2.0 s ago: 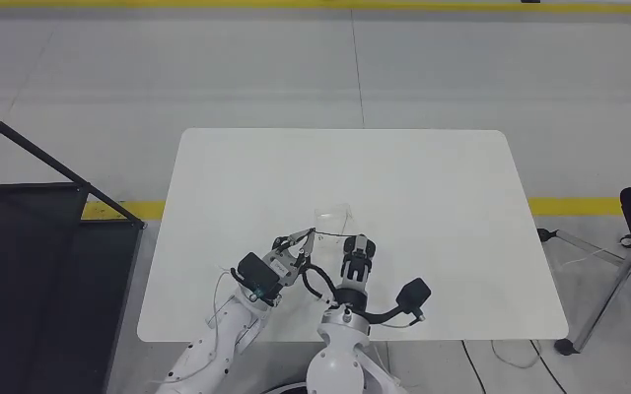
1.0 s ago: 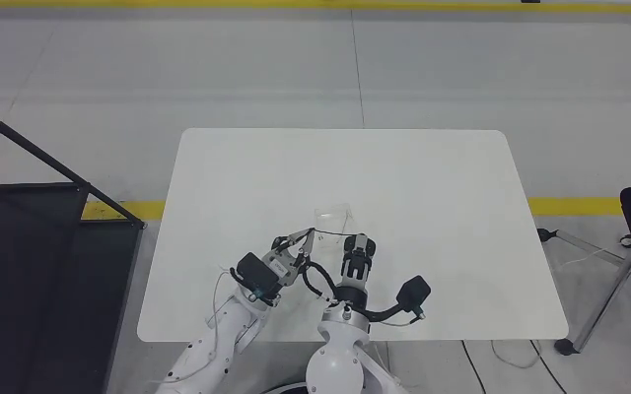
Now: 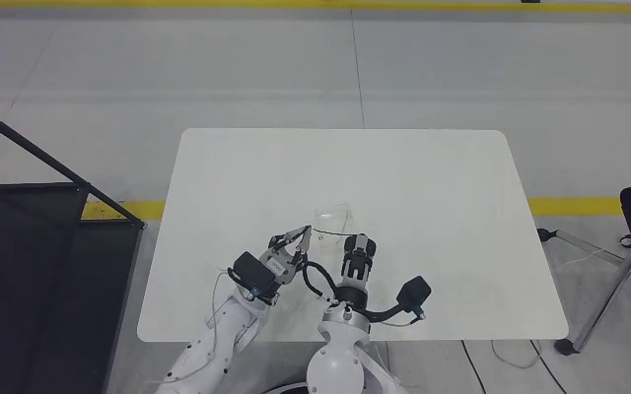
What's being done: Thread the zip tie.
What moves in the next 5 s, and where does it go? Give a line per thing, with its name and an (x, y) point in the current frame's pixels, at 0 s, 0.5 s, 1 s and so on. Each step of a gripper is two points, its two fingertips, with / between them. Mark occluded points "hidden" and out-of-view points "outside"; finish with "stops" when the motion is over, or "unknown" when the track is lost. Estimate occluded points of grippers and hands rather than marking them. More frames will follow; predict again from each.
robot's left gripper: (309, 224)/(309, 224) (312, 224)/(312, 225) (313, 224)/(313, 225) (312, 223)/(313, 224) (313, 224)/(313, 224) (313, 225)/(313, 225) (308, 222)/(309, 222) (305, 223)/(305, 223) (305, 223)/(305, 223) (298, 215)/(299, 215) (306, 215)/(307, 216)
robot's right gripper: (364, 235)/(364, 235) (363, 235)/(363, 235) (362, 234)/(361, 235) (362, 235)/(362, 235) (361, 235)/(361, 235) (362, 235)/(362, 236) (365, 237)/(365, 237) (369, 240)/(369, 241) (369, 240)/(369, 241) (373, 237)/(373, 237) (376, 241)/(376, 241)

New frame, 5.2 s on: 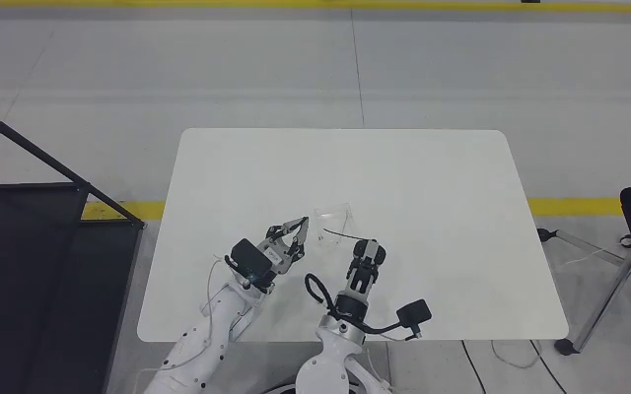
black zip tie: (307, 225) (315, 228) (321, 231) (321, 231) (321, 231) (321, 231) (321, 231) (321, 231) (321, 231) (321, 231) (315, 231)
robot's left gripper: (307, 215)/(307, 216) (313, 217)/(314, 218) (322, 223)/(323, 223) stops

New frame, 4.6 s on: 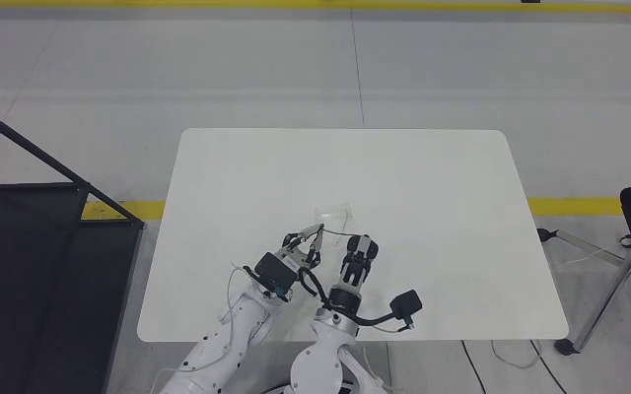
black zip tie: (343, 233) (351, 237) (358, 237) (356, 227) (356, 226) (355, 225) (354, 225) (350, 228) (345, 231) (339, 235) (339, 234)
black zip tie: (321, 231) (313, 230) (303, 235) (285, 255) (277, 250) (270, 245) (263, 240) stops
robot's left gripper: (322, 223)/(323, 223) (322, 223)/(323, 223) (298, 224)/(299, 225) (281, 250)/(282, 250) (268, 237)/(268, 237) (258, 228)/(259, 229) (259, 227)/(259, 227) (257, 226)/(258, 227) stops
robot's right gripper: (368, 236)/(368, 236) (369, 237)/(369, 237) (390, 247)/(390, 247) (384, 226)/(384, 226) (375, 221)/(376, 222) (372, 212)/(372, 213) (374, 219)/(374, 219) (366, 217)/(372, 224) (363, 218)/(370, 227) (363, 220)/(374, 232) (361, 211)/(384, 230)

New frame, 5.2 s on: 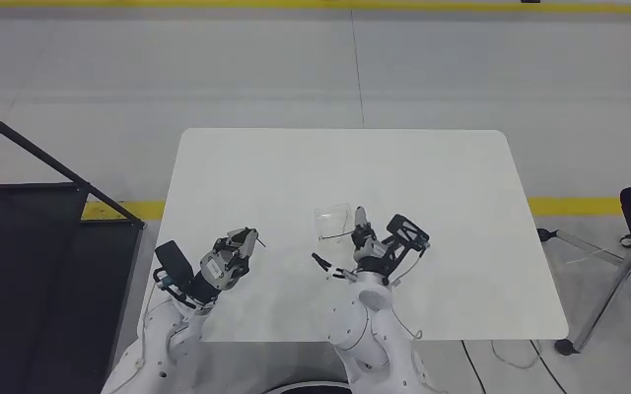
black zip tie: (339, 234) (339, 234) (339, 234) (339, 234) (339, 234) (339, 234) (339, 234) (342, 233) (347, 243) (353, 261) (349, 271)
black zip tie: (259, 240) (259, 240) (259, 240) (259, 240) (259, 240) (259, 240) (259, 240) (259, 240) (269, 241) (284, 243) (296, 246)
robot's left gripper: (254, 227)/(254, 228) (254, 227)/(254, 228) (254, 227)/(254, 228) (254, 227)/(254, 228) (254, 227)/(254, 228) (254, 227)/(254, 228) (254, 227)/(254, 228) (254, 227)/(254, 228) (257, 226)/(257, 227) (288, 233)/(288, 234) (294, 237)/(294, 237)
robot's right gripper: (357, 208)/(397, 238) (341, 205)/(392, 230) (347, 217)/(406, 225) (340, 222)/(384, 223) (348, 225)/(367, 224) (348, 229)/(364, 227) (348, 229)/(362, 227) (354, 227)/(354, 227) (358, 229)/(358, 229) (369, 265)/(370, 265) (369, 271)/(369, 271)

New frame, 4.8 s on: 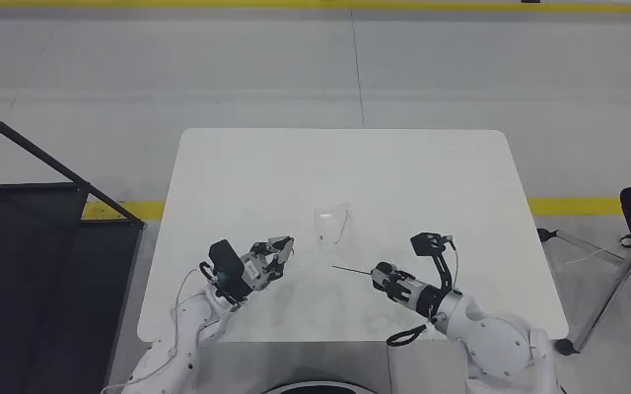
black zip tie: (355, 271) (340, 271) (330, 253) (332, 252) (334, 251) (334, 251) (334, 250) (333, 251) (331, 252) (328, 251) (327, 248)
black zip tie: (292, 246) (302, 245) (311, 245) stops
robot's left gripper: (292, 236)/(292, 237) (303, 236)/(303, 236) (312, 237)/(312, 237) (312, 238)/(312, 239) stops
robot's right gripper: (371, 271)/(371, 271) (358, 271)/(359, 271) (347, 256)/(347, 256) (349, 255)/(349, 255) (351, 254)/(351, 255) (352, 252)/(352, 253) (351, 252)/(351, 252) (348, 252)/(349, 252) (344, 251)/(345, 252) (339, 250)/(339, 250) (336, 244)/(337, 244)

